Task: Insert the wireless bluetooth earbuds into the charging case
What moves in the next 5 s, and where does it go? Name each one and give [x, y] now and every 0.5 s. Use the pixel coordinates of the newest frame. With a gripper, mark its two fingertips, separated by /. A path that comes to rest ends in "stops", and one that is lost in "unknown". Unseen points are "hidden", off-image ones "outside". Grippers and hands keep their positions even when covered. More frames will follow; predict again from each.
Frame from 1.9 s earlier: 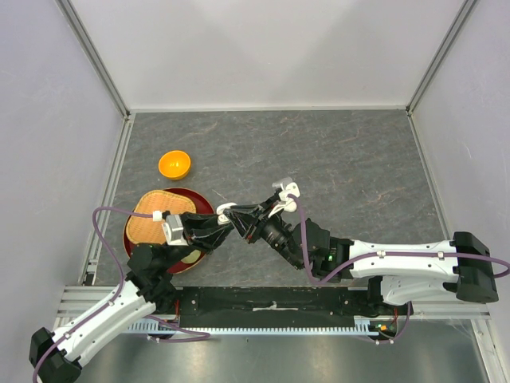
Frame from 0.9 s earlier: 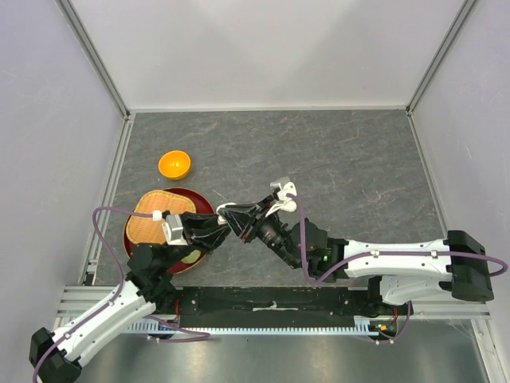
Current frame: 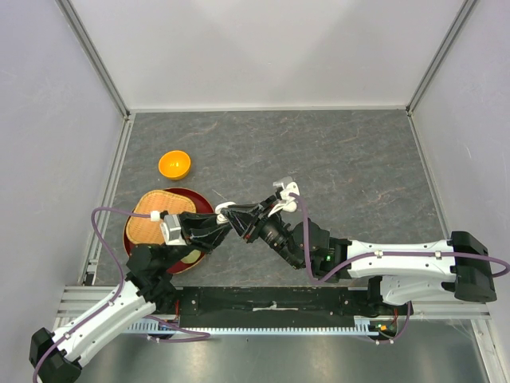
robot's right gripper: [223, 209]/[226, 207] [223, 209]/[226, 207] [222, 210]/[225, 208] [222, 210]/[225, 208] [224, 212]/[227, 210] [225, 212]/[228, 210] [224, 213]/[227, 211] [225, 213]/[228, 211] [224, 214]/[229, 211] [223, 214]/[230, 209] [228, 211]/[237, 204]

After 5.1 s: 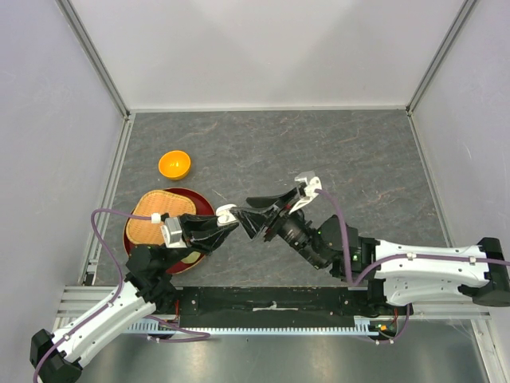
white earbud charging case: [227, 215] [229, 213] [235, 215] [242, 218] [244, 219] [245, 220] [250, 213] [261, 211] [274, 223] [284, 228] [285, 231]
robot's left gripper: [235, 215]/[238, 221] [236, 214]/[239, 220] [240, 216]/[243, 222] [249, 220]/[251, 227] [250, 221]/[252, 227] [250, 218]/[252, 224] [252, 215]/[254, 220] [264, 215]/[268, 217] [275, 229]/[279, 229] [287, 233]/[290, 233] [285, 234]/[291, 234]
robot's right gripper: [232, 207]/[246, 198] [258, 178]/[287, 177] [271, 175]/[296, 178] [249, 192]/[269, 192] [243, 205]/[262, 202] [244, 208]/[262, 203] [250, 205]/[271, 200] [293, 192]/[317, 200] [306, 187]/[329, 198] stops

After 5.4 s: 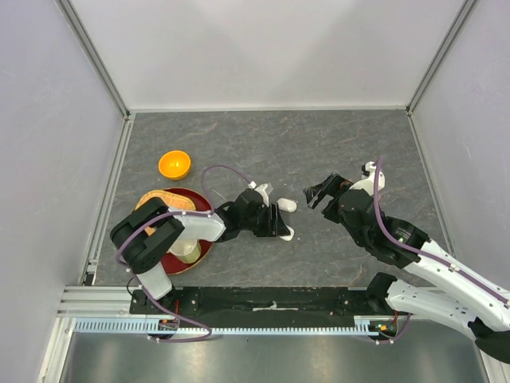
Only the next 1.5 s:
robot's left gripper: [279, 233]/[289, 232] [259, 220]/[276, 222] [228, 198]/[248, 201] [197, 190]/[218, 191]
robot's right gripper: [306, 190]/[329, 201] [305, 191]/[328, 202] [304, 193]/[329, 202] [326, 185]/[352, 194]

